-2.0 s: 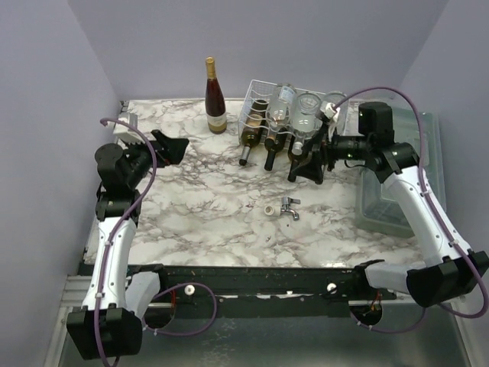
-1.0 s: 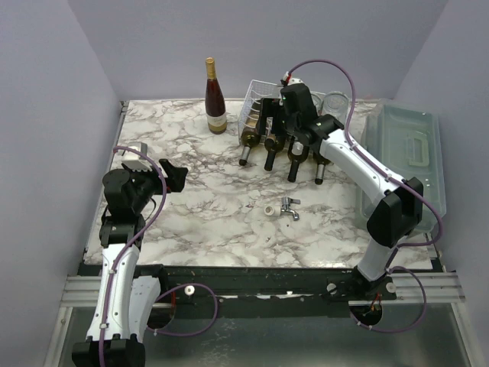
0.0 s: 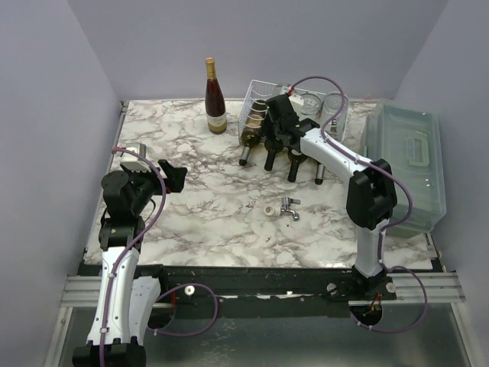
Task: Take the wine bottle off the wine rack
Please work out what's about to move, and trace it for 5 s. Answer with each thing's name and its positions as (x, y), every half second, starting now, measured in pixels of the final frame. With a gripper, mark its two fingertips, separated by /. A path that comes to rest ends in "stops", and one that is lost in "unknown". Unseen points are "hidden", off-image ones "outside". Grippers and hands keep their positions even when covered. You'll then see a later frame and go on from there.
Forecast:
clear square bottle with black cap: (280, 112) (280, 112) (279, 111) (277, 110) (273, 110) (269, 111) (265, 111) (262, 106) stops
robot's right gripper: (262, 132)/(276, 137) (267, 134)/(274, 137) (268, 131)/(276, 134) (273, 124)/(280, 127) (272, 121)/(280, 123) (270, 127)/(278, 128) (263, 131)/(271, 132) (256, 128)/(265, 129) (247, 128)/(260, 131) (244, 125)/(257, 129) (243, 124)/(252, 130)

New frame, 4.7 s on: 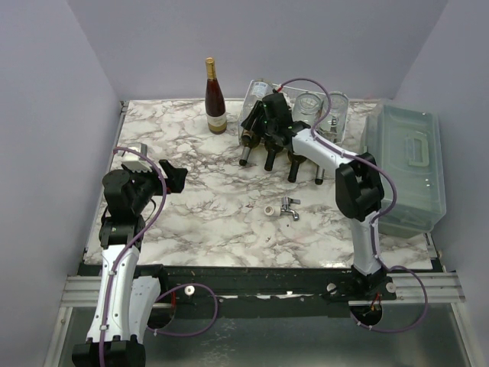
clear square bottle with black cap: (255, 107) (261, 107) (267, 107) (273, 110) (269, 116) (264, 130) (245, 165) (228, 178) (230, 193) (233, 204) (239, 209)
robot's left gripper: (161, 169)/(186, 169) (161, 169)/(186, 169) (161, 169)/(186, 169) (168, 169)/(192, 172) (191, 171)/(212, 187) (194, 178)/(215, 202) (202, 184)/(219, 212) (197, 187)/(217, 207) (182, 193)/(203, 194) (176, 196)/(197, 191) (176, 198)/(197, 194)
robot's right gripper: (244, 125)/(256, 130) (243, 124)/(251, 130) (255, 124)/(263, 129) (265, 129)/(273, 133) (264, 136)/(273, 138) (269, 154)/(278, 153) (260, 186)/(267, 181) (251, 193)/(255, 183) (260, 195)/(259, 184) (257, 195)/(250, 186) (254, 184)/(243, 182)

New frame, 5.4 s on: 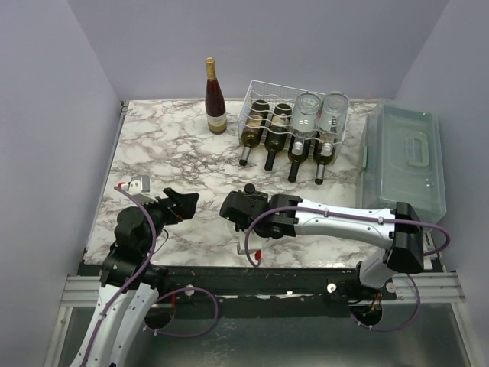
clear square bottle with black cap: (241, 212) (240, 212) (240, 213) (240, 213) (240, 213) (240, 213) (239, 212) (238, 210) (188, 171) (188, 142) (187, 112)
robot's left gripper: (175, 197)/(197, 194) (176, 198)/(197, 194) (182, 195)/(203, 196) (200, 195)/(217, 216) (219, 196)/(231, 226) (231, 190)/(247, 215) (233, 185)/(249, 201) (237, 186)/(242, 192) (184, 142)/(191, 144) (178, 91)/(185, 92) (177, 83)/(183, 83)
robot's right gripper: (251, 192)/(239, 192) (249, 188)/(220, 188) (251, 199)/(220, 202) (260, 219)/(236, 196) (258, 143)/(277, 120) (276, 159)/(294, 144) (290, 179)/(301, 163) (294, 192)/(301, 173) (295, 193)/(302, 173) (296, 195)/(302, 174) (297, 199)/(301, 178)

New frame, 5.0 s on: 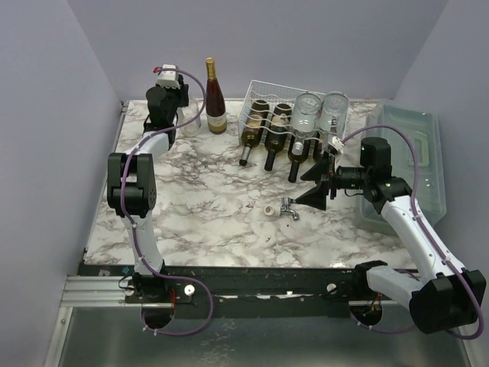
robot's left gripper: (177, 83)/(183, 83) (175, 84)/(183, 85) (157, 80)/(184, 80) (154, 121)/(177, 113) (167, 168)/(191, 167) (166, 177)/(190, 179) stops
robot's right gripper: (297, 199)/(301, 178) (297, 201)/(300, 180) (299, 200)/(303, 178) (301, 196)/(306, 173) (297, 163)/(312, 150) (286, 146)/(312, 146) (287, 133)/(311, 140) (289, 132)/(309, 139) (292, 133)/(309, 139) (295, 139)/(303, 141) (295, 140)/(303, 142)

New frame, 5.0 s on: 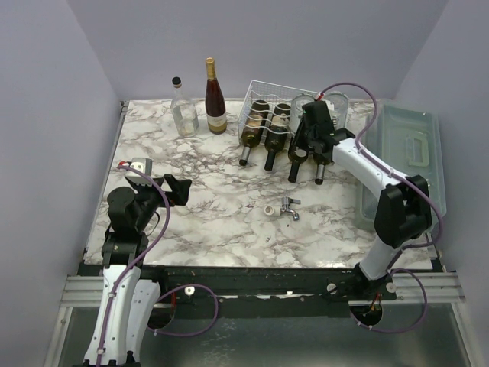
clear round bottle with silver cap: (303, 121) (300, 114) (294, 115) (285, 129) (266, 145) (242, 171) (234, 188) (233, 197) (236, 203) (239, 209) (241, 213)
robot's left gripper: (164, 178)/(190, 180) (165, 178)/(190, 180) (170, 178)/(195, 182) (172, 176)/(196, 183) (164, 175)/(191, 182) (151, 175)/(180, 179) (145, 175)/(175, 177) stops
robot's right gripper: (295, 140)/(303, 142) (294, 136)/(302, 138) (293, 135)/(302, 135) (293, 153)/(301, 150) (286, 168)/(291, 162) (270, 179)/(270, 170) (265, 180)/(261, 170) (261, 177)/(254, 170) (256, 179)/(247, 175) (253, 189)/(243, 188) (250, 190)/(240, 190)

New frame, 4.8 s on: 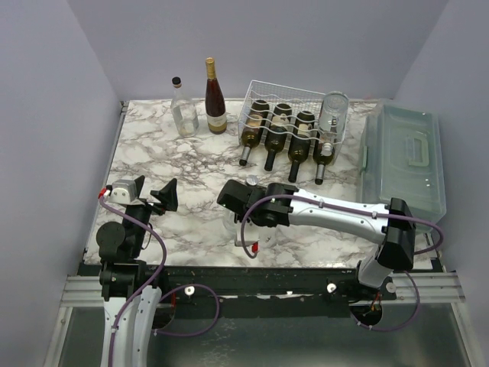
robot's left gripper: (144, 175)/(174, 178) (144, 175)/(174, 178) (144, 175)/(174, 178) (144, 176)/(174, 178) (154, 175)/(183, 180) (161, 175)/(188, 182) (174, 173)/(198, 185) (196, 180)/(212, 194) (205, 194)/(220, 210) (210, 197)/(233, 208) (221, 207)/(244, 228)
robot's right gripper: (250, 187)/(240, 186) (248, 194)/(238, 194) (248, 197)/(234, 199) (250, 203)/(219, 206) (260, 224)/(228, 222) (261, 226)/(233, 210) (262, 191)/(251, 158) (283, 178)/(294, 151) (293, 182)/(307, 167) stops

